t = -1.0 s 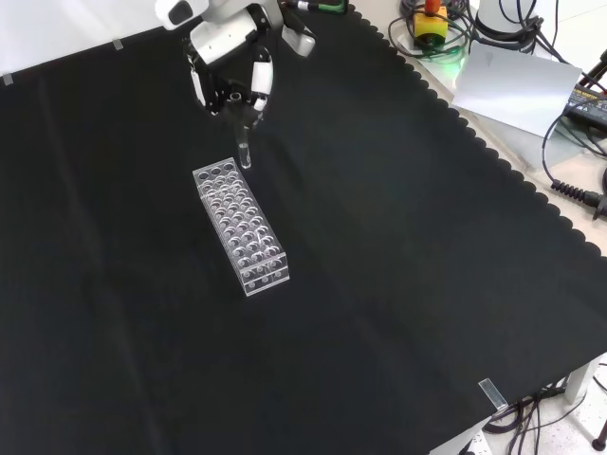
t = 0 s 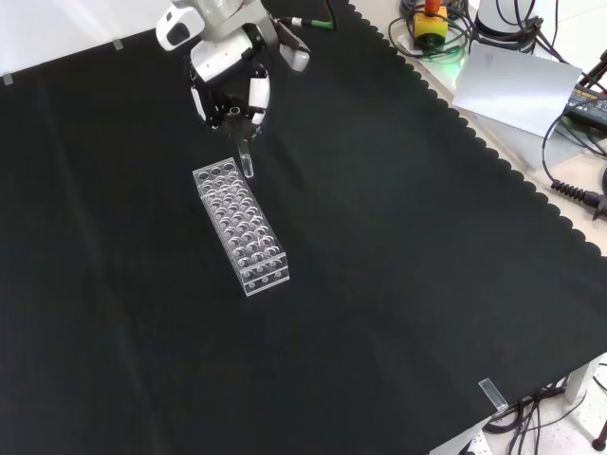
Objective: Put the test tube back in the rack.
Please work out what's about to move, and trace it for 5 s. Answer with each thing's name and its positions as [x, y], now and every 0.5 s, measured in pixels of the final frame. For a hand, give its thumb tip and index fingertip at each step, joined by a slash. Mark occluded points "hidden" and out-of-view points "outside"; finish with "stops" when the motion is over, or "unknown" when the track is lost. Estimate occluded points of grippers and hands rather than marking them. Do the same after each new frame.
clear test tube: [242, 144] [240, 150] [238, 156] [236, 162] [238, 167] [238, 174] [240, 180] [243, 186] [243, 190] [241, 193] [238, 196]
white and black robot hand: [249, 136]/[232, 129] [246, 142]/[229, 135] [243, 149]/[226, 142] [240, 155]/[223, 148] [242, 160]/[224, 153] [245, 166]/[226, 161] [249, 173]/[229, 168] [253, 178]/[233, 175] [252, 178]/[230, 176] [248, 172]/[222, 172] [243, 166]/[214, 169]

